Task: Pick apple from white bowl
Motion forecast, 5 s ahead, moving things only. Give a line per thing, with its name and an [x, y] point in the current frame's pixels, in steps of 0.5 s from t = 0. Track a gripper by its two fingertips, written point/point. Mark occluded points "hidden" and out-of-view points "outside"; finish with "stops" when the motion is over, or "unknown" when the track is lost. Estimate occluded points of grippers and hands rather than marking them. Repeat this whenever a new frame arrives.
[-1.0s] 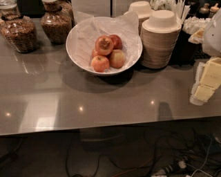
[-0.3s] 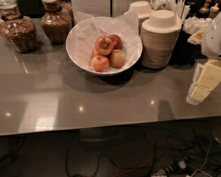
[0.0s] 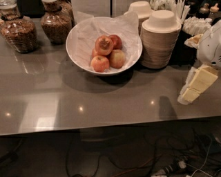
robot gripper with yellow fingers: [182, 102]/[186, 43] [155, 85]/[169, 33] [134, 66]/[151, 18] [117, 56]/[133, 9] [112, 52]/[128, 5] [110, 53]/[127, 8] [104, 53]/[121, 15] [102, 54]/[116, 23] [101, 58]/[116, 29] [99, 57]/[113, 31] [97, 56]/[110, 33]

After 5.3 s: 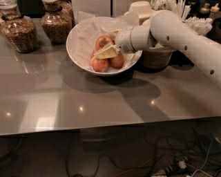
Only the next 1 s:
robot gripper with yellow fingers: [96, 56]/[107, 34] [95, 54]/[105, 35] [98, 51]/[107, 34]

